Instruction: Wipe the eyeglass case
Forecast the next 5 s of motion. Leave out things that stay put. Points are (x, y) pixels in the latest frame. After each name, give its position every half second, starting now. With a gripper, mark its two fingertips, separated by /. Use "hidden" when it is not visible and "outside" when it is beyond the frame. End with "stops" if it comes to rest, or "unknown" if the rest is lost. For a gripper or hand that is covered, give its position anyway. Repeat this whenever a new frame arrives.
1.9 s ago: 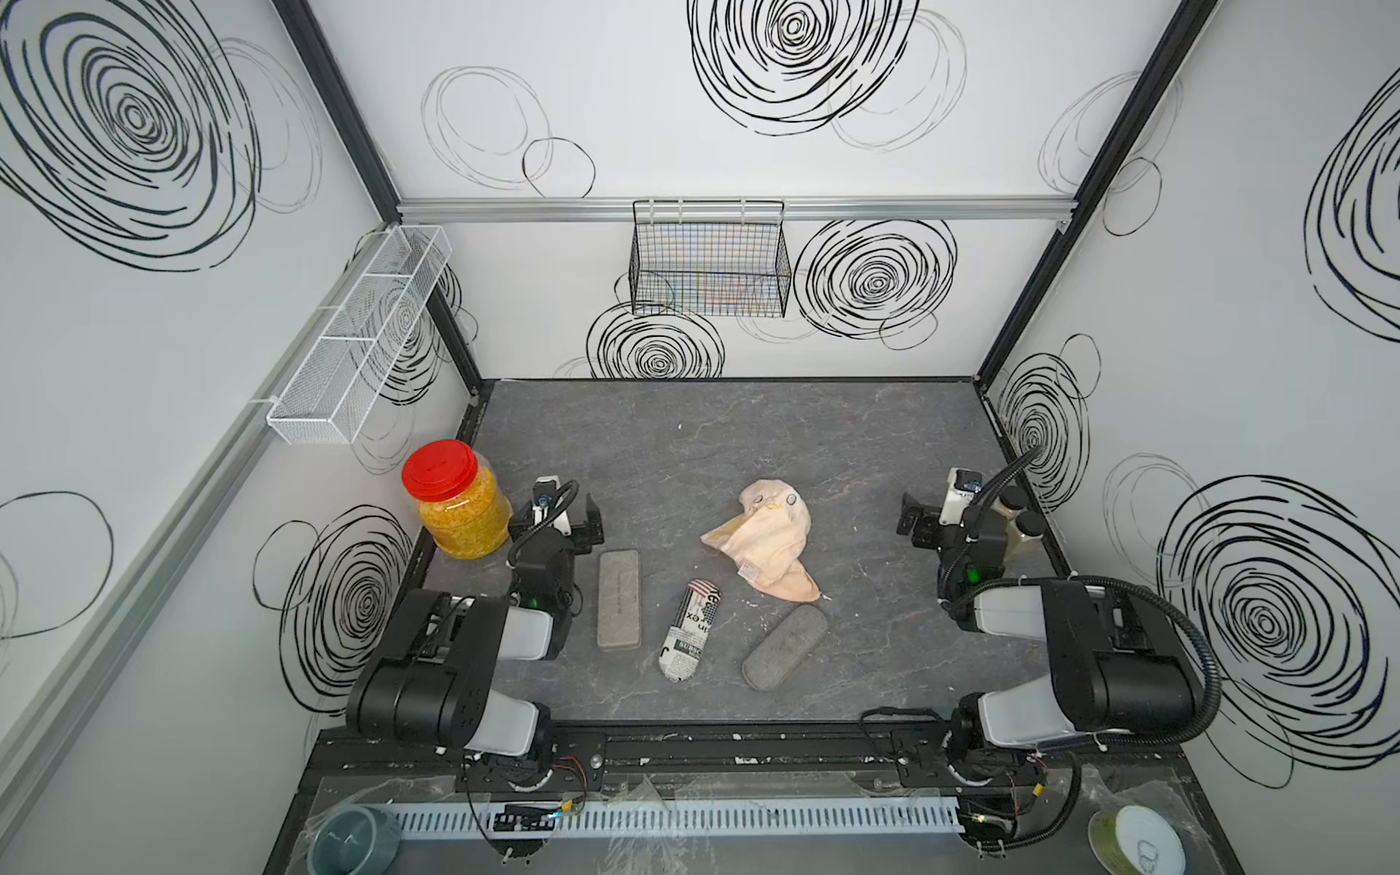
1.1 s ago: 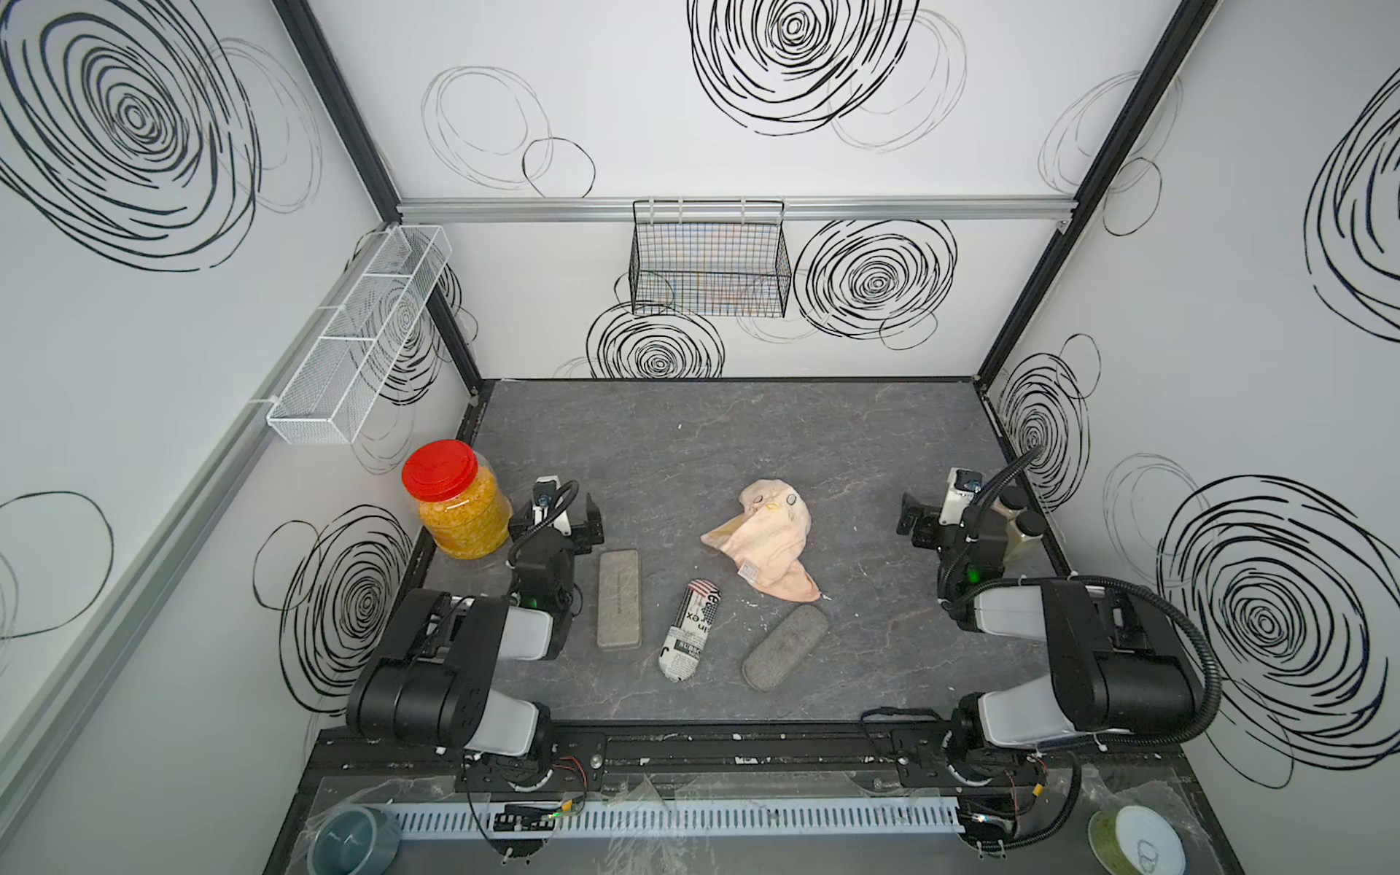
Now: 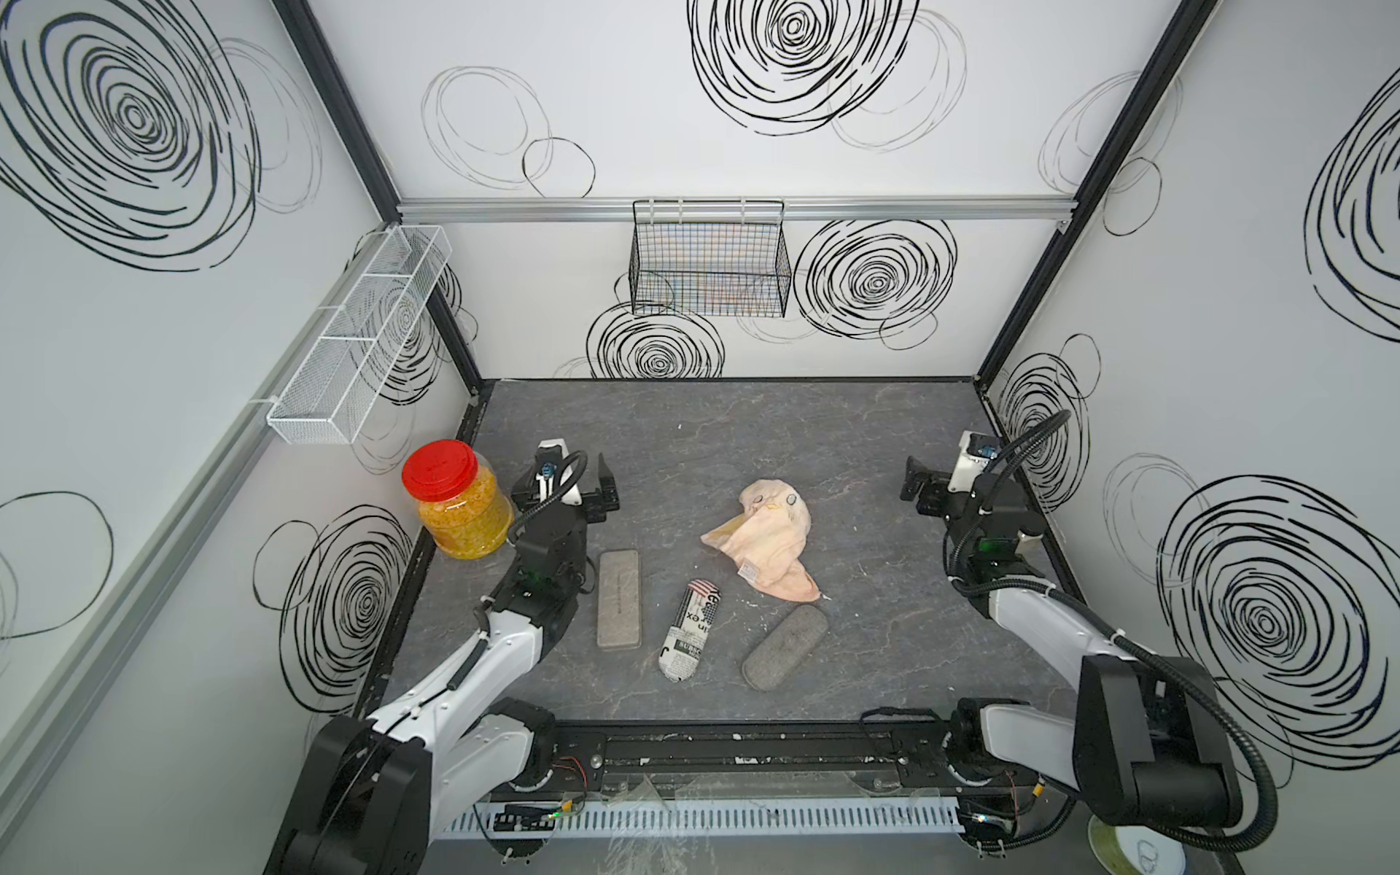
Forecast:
gray rectangular eyeglass case: (619, 597) (619, 597) (619, 597) (619, 597) (619, 597) (619, 597) (622, 596) (627, 585) (634, 565) (648, 546) (666, 541)
robot's left gripper: (542, 463)/(603, 456) (613, 484)/(670, 487) (607, 531)/(656, 525) (597, 572)/(650, 561) (587, 605)/(642, 595) (590, 613)/(644, 607) (596, 621)/(645, 618) (601, 623)/(640, 620) (606, 595)/(645, 591) (630, 577)/(666, 572) (650, 570)/(684, 568)
robot's right gripper: (908, 459)/(964, 468) (824, 478)/(867, 473) (754, 509)/(795, 500) (755, 513)/(800, 503) (755, 526)/(799, 514) (747, 521)/(790, 513) (741, 521)/(785, 516) (742, 519)/(788, 514) (741, 505)/(790, 502) (748, 540)/(789, 536) (776, 535)/(785, 534)

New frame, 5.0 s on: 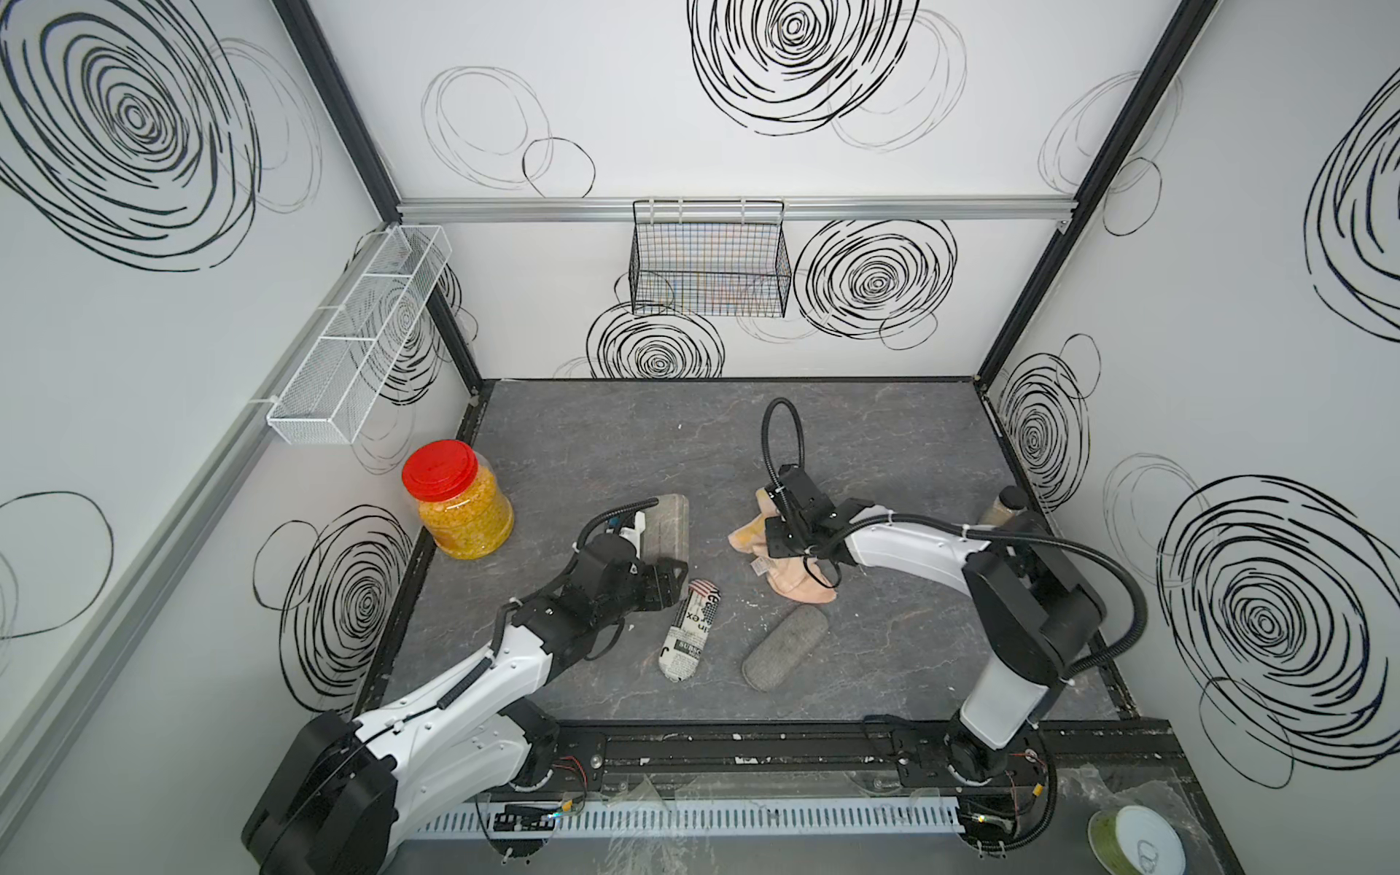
gray rectangular eyeglass case: (667, 540) (713, 542) (739, 547) (740, 547) (757, 556) (758, 556) (759, 555) (758, 553) (758, 553) (762, 543) (764, 527)
peach cloth: (783, 549) (792, 497) (768, 510) (767, 518) (785, 516) (785, 515) (783, 514) (772, 521) (773, 519) (802, 499) (818, 492)
robot's left gripper: (651, 570)/(685, 567) (696, 564)/(728, 576) (719, 565)/(751, 583) (723, 560)/(755, 579) (735, 565)/(766, 587) (738, 559)/(769, 582) (739, 556)/(770, 579) (738, 557)/(770, 580) (739, 556)/(770, 579) (743, 554)/(775, 575) (743, 540)/(771, 549)
robot's right gripper: (779, 533)/(787, 533) (786, 496)/(791, 494) (757, 513)/(762, 511) (749, 524)/(753, 522) (773, 511)/(777, 511) (759, 517)/(763, 517) (744, 533)/(748, 531) (775, 499)/(780, 498) (767, 507)/(772, 506) (756, 518)/(761, 517) (832, 490)/(838, 490)

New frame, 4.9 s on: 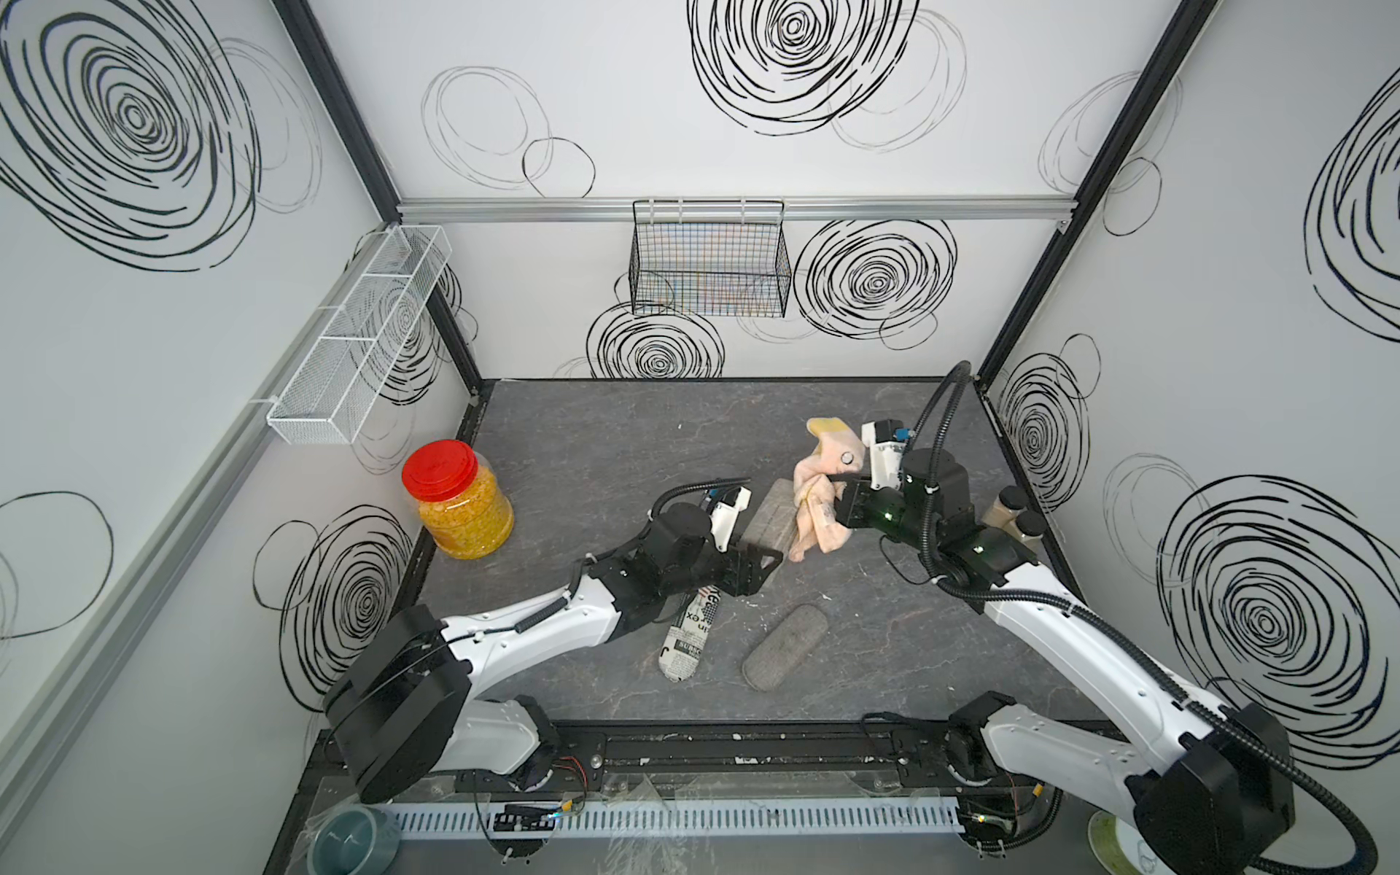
gray rectangular eyeglass case: (768, 527) (754, 527) (749, 528) (750, 529) (750, 526) (748, 528) (747, 530) (740, 521) (740, 497) (745, 456) (744, 441)
peach cloth: (825, 486) (799, 511) (786, 521) (783, 518) (789, 502) (775, 507) (774, 498) (763, 501) (785, 474) (806, 440) (782, 443)
robot's left gripper: (750, 543)/(780, 557) (736, 536)/(760, 538) (739, 542)/(760, 545) (740, 542)/(761, 547) (743, 547)/(764, 553) (743, 545)/(763, 551) (741, 549)/(759, 555) (738, 546)/(756, 551) (736, 521)/(748, 520) (736, 472)/(738, 468) (736, 464)/(737, 458)
robot's right gripper: (822, 481)/(828, 481) (787, 521)/(793, 519) (801, 496)/(807, 494) (769, 520)/(774, 517) (787, 483)/(793, 481) (782, 499)/(788, 496) (750, 527)/(755, 522) (776, 487)/(782, 483) (782, 467)/(788, 465) (800, 415)/(803, 414) (757, 458)/(759, 456)

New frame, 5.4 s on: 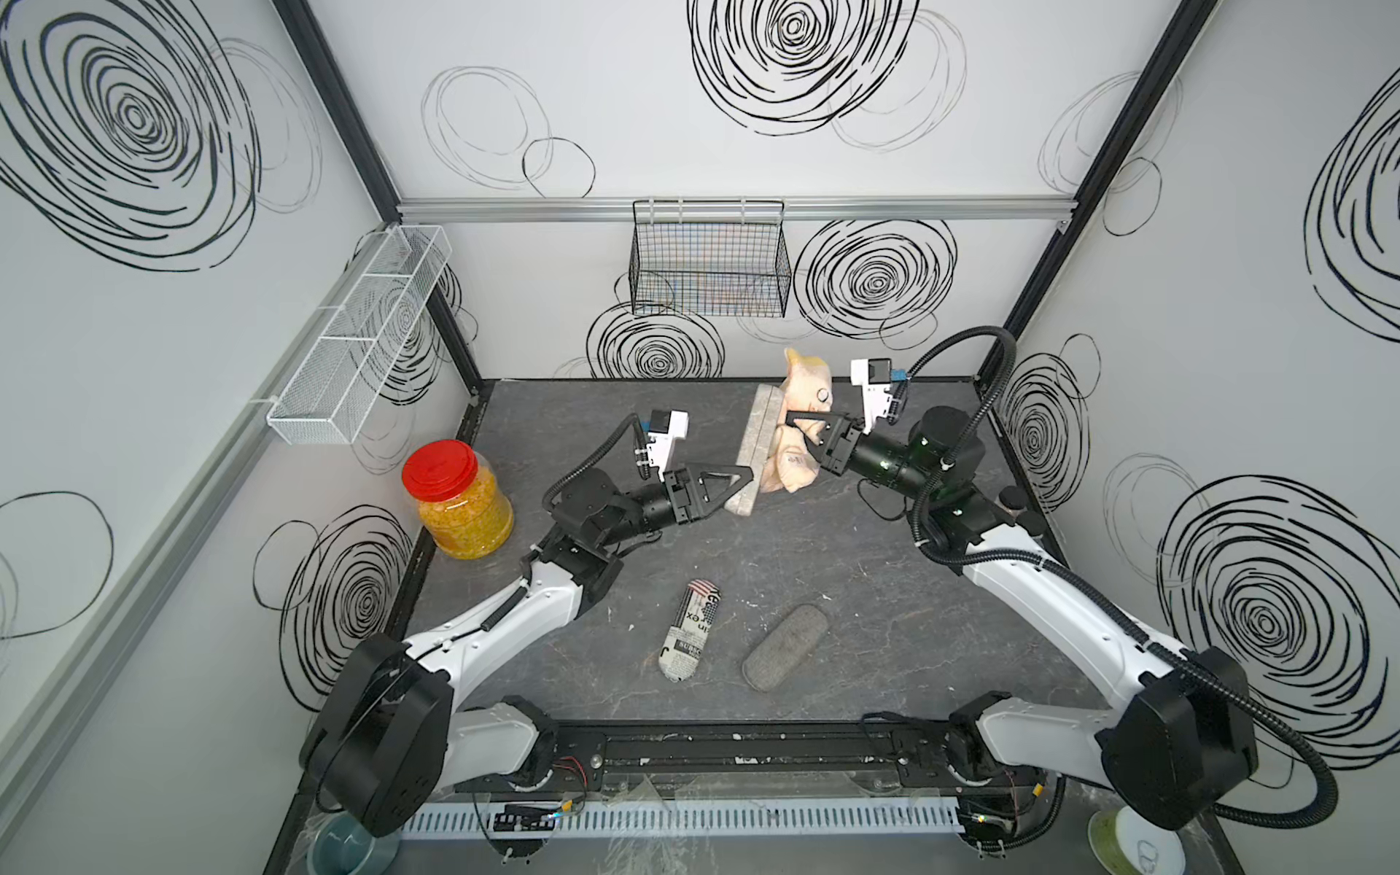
gray rectangular eyeglass case: (755, 448) (754, 447) (771, 486) (788, 534) (789, 546) stops
peach cloth: (798, 422) (787, 458) (831, 442) (863, 464) (846, 469) (829, 473) (832, 482) stops
robot's left gripper: (750, 480)/(754, 476) (748, 476)/(752, 476) (755, 497)/(766, 500) (759, 553)/(786, 579) (757, 557)/(785, 591) (754, 562)/(782, 597) (747, 557)/(776, 591) (753, 562)/(781, 597) (757, 562)/(785, 598) (759, 547)/(789, 580) (759, 551)/(788, 585)
robot's right gripper: (783, 416)/(785, 415) (774, 451)/(776, 450) (794, 431)/(797, 431) (860, 451)/(865, 451) (845, 481)/(848, 481) (818, 471)/(821, 470) (837, 490)/(840, 488) (827, 475)/(831, 475) (827, 482)/(831, 482) (842, 497)/(847, 496) (818, 472)/(822, 472)

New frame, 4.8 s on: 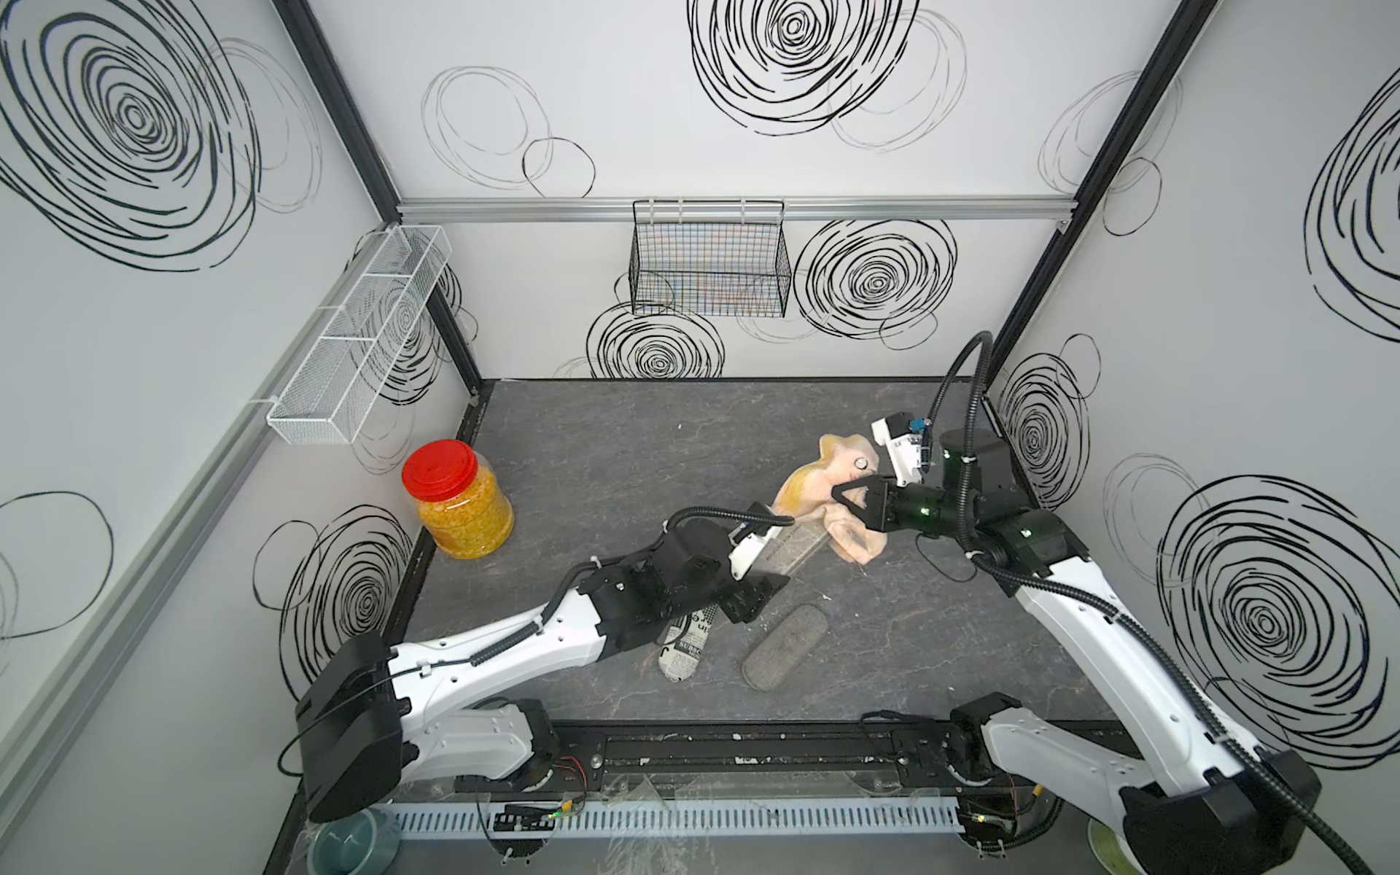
gray rectangular eyeglass case: (783, 556) (790, 556) (790, 549) (782, 556) (774, 554) (765, 549) stops
peach cloth: (833, 494) (836, 486) (818, 475) (825, 484) (822, 483) (816, 479) (809, 475) (798, 461) (768, 473) (765, 482) (760, 486)
robot's left gripper: (758, 548)/(787, 581) (762, 548)/(790, 582) (760, 549)/(789, 583) (759, 547)/(788, 579) (755, 539)/(783, 570) (750, 545)/(778, 578) (728, 540)/(759, 571) stops
robot's right gripper: (833, 491)/(838, 491) (833, 485)/(837, 485) (816, 473)/(820, 473) (830, 488)/(834, 487) (822, 472)/(826, 472) (797, 468)/(801, 468) (812, 469)/(817, 468) (809, 446)/(812, 445) (759, 477)/(761, 474) (739, 496)/(741, 493) (747, 495)/(749, 492)

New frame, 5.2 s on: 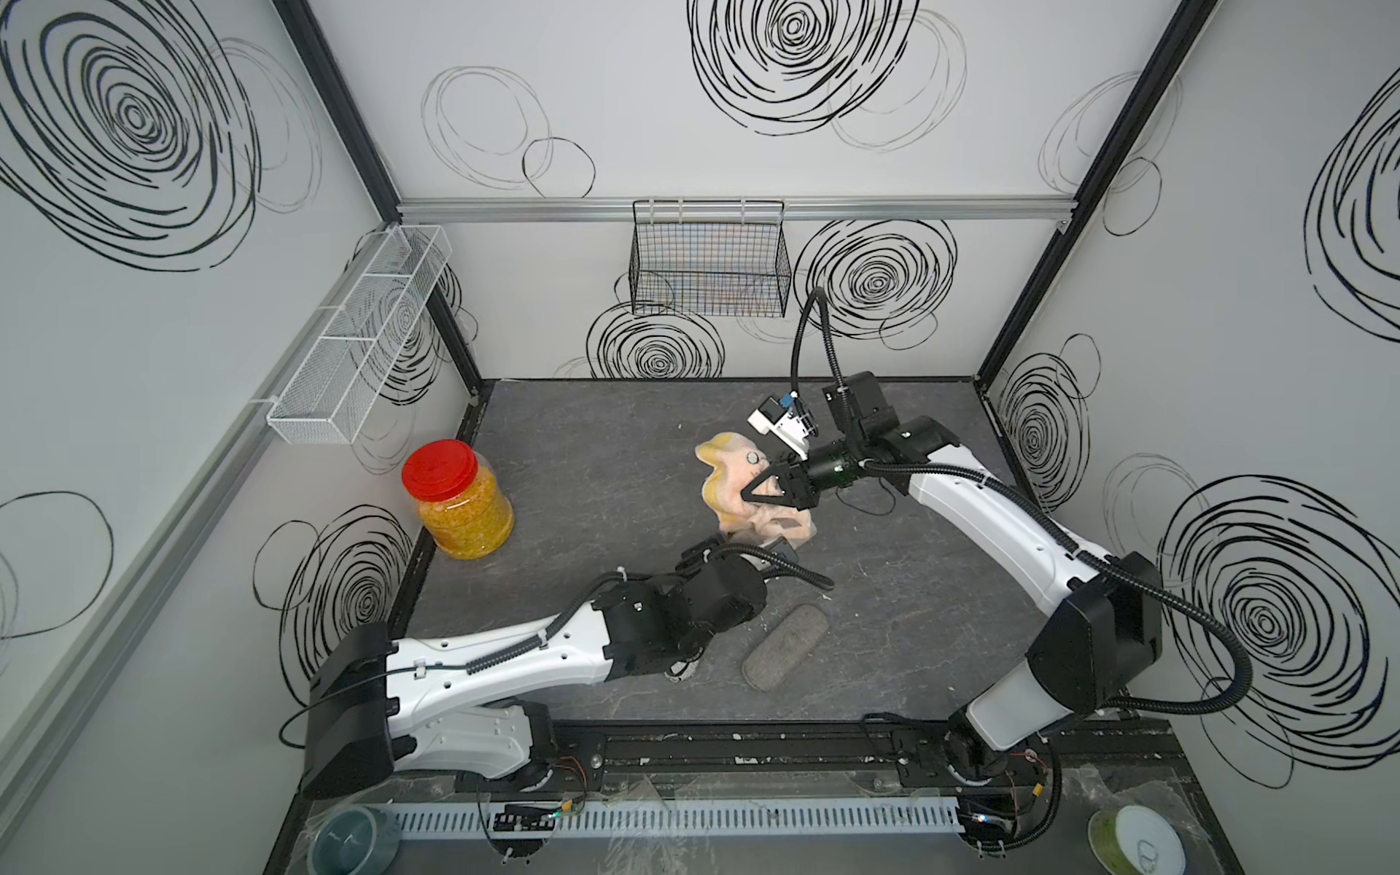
gray rectangular eyeglass case: (759, 542) (763, 540) (771, 542) (775, 547) (767, 549) (764, 551) (763, 553) (765, 555) (751, 546) (728, 534) (698, 527)
peach cloth: (750, 490) (750, 483) (752, 484) (746, 493) (764, 478) (767, 475) (761, 482) (742, 496) (789, 507) (846, 519) (853, 534)
robot's left gripper: (727, 536)/(752, 574) (730, 533)/(756, 570) (734, 534)/(761, 572) (736, 540)/(762, 578) (730, 542)/(757, 580) (726, 544)/(753, 581) (726, 550)/(752, 588) (727, 549)/(754, 586) (720, 557)/(747, 593) (697, 545)/(734, 569) (645, 542)/(683, 548)
robot's right gripper: (746, 493)/(748, 490) (743, 485)/(745, 483) (770, 473)/(772, 471) (744, 489)/(746, 487) (736, 493)/(738, 490) (771, 473)/(774, 471) (736, 497)/(739, 495) (736, 497)/(739, 495) (784, 489)/(787, 487) (843, 520)/(848, 519) (846, 542)/(850, 541)

